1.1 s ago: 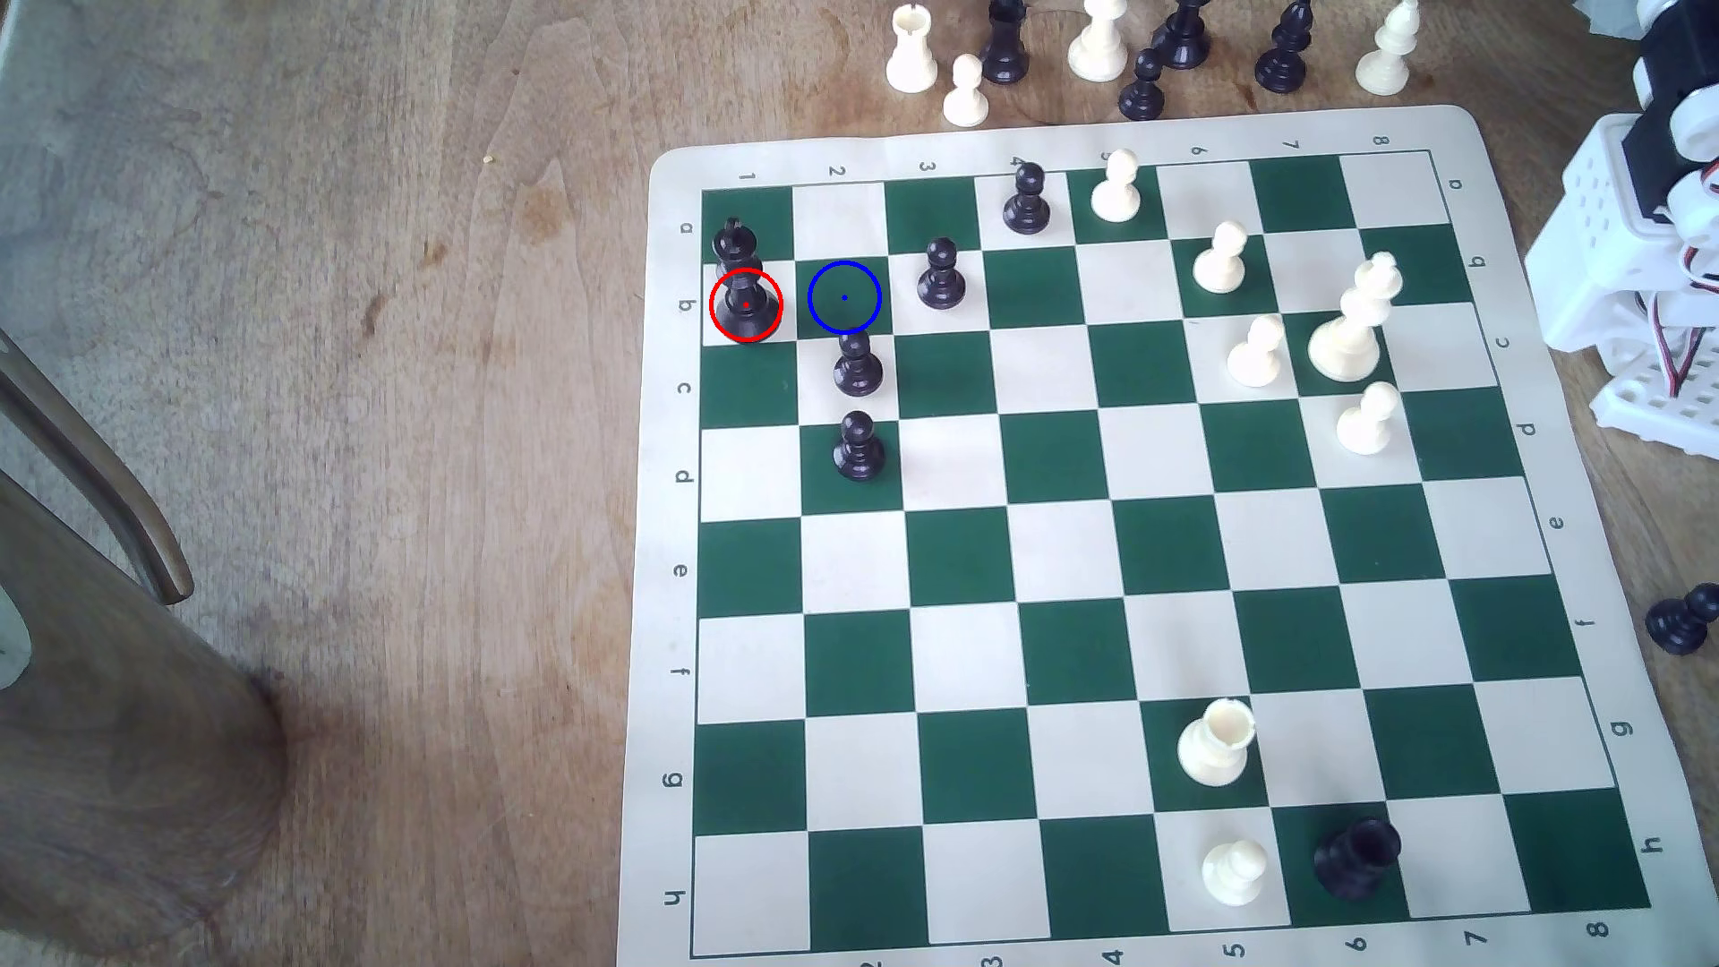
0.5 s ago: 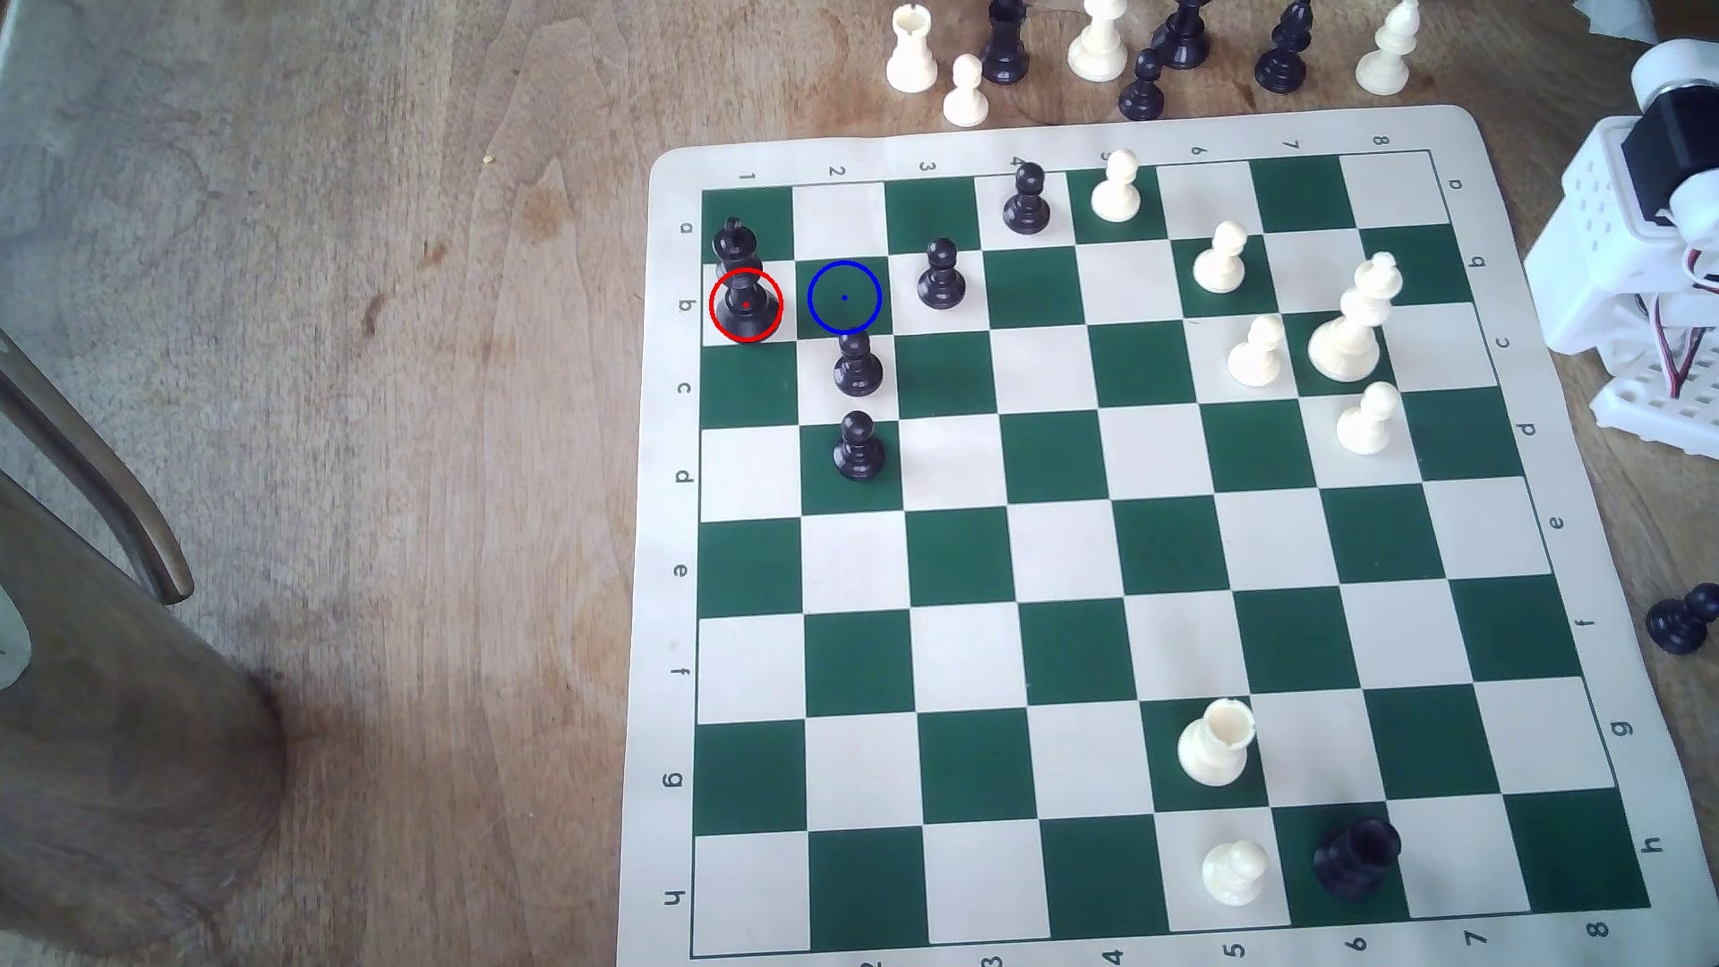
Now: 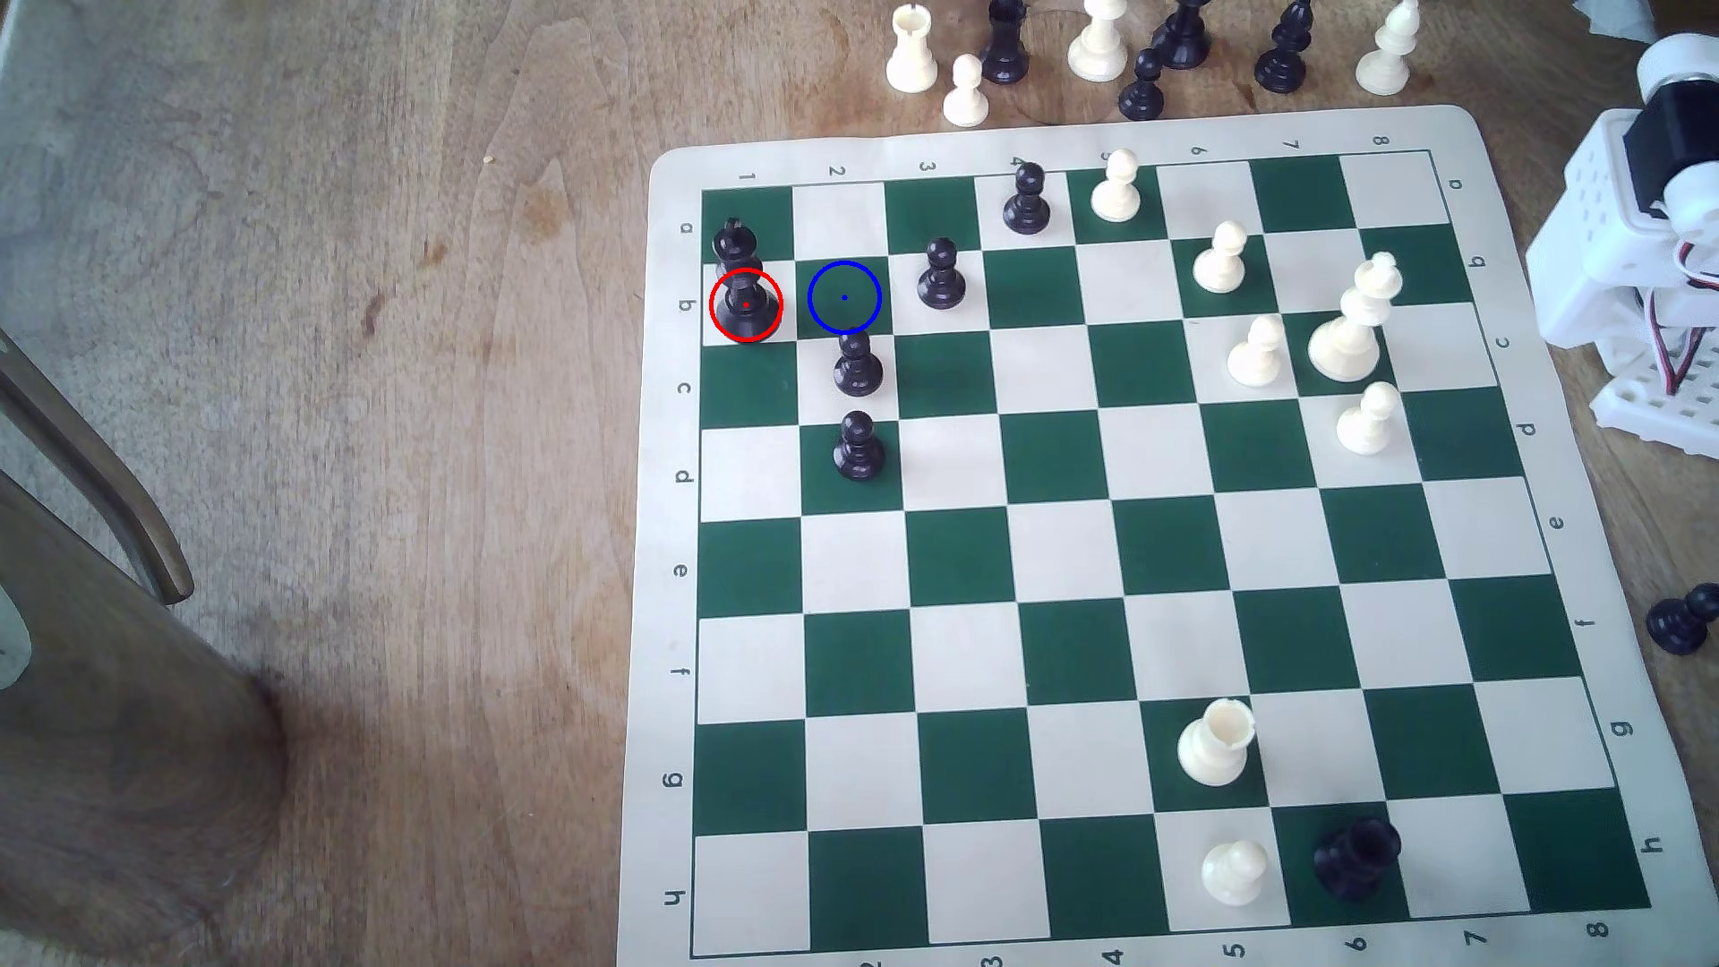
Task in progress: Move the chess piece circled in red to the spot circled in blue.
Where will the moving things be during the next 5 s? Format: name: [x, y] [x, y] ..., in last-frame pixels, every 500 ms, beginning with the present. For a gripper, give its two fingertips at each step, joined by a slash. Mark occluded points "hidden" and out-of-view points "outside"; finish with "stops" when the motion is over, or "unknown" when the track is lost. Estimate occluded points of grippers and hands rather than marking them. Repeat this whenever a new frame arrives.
black chess king: [741, 282] [741, 282] [741, 282] [741, 282] [741, 282] [741, 282] [741, 282] [741, 282] [751, 266] [775, 226] [798, 185]
gripper: outside outside [819, 36]/[819, 34] [740, 143]/[750, 91] [705, 181]/[717, 131] [720, 226]/[733, 180] [724, 263]/[735, 216] [718, 273]/[730, 229] [716, 270]/[720, 256] [699, 250]/[704, 236] [758, 150]/[763, 136]

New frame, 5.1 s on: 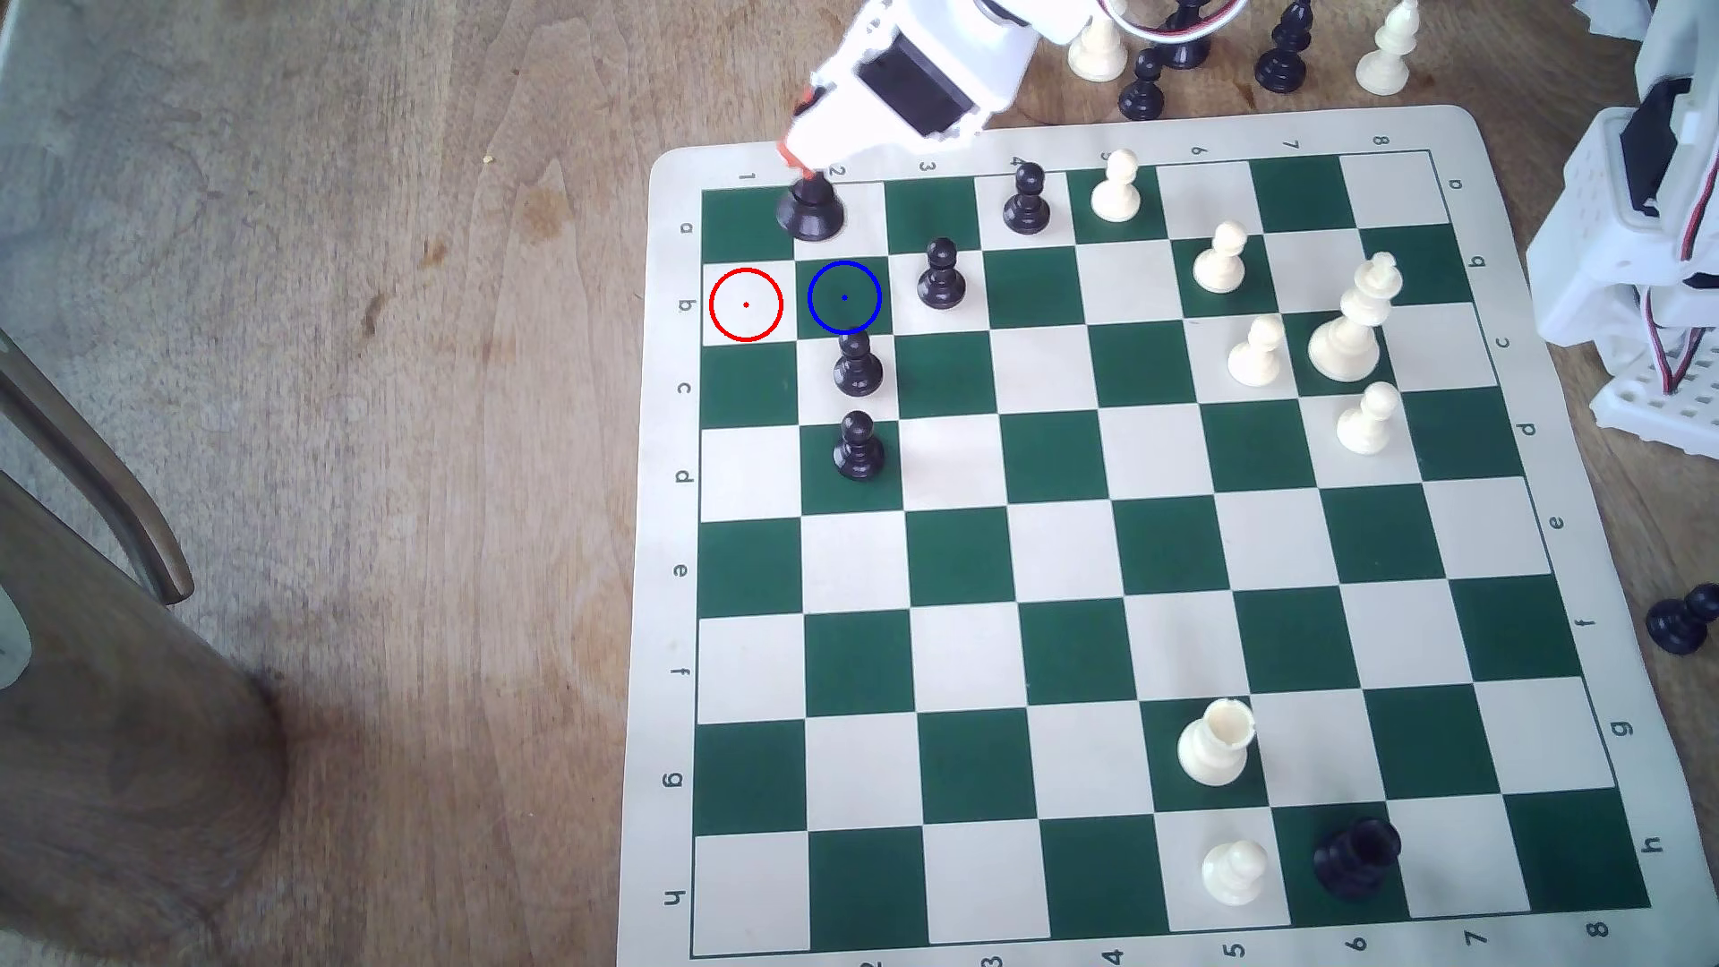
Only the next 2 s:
black chess king: [803, 177] [818, 210] [832, 243] [838, 256] [841, 263]
gripper: [781, 162]/[786, 149] [787, 193]/[791, 180] [798, 227]/[802, 213] [807, 248]/[811, 234] [830, 254]/[846, 204]

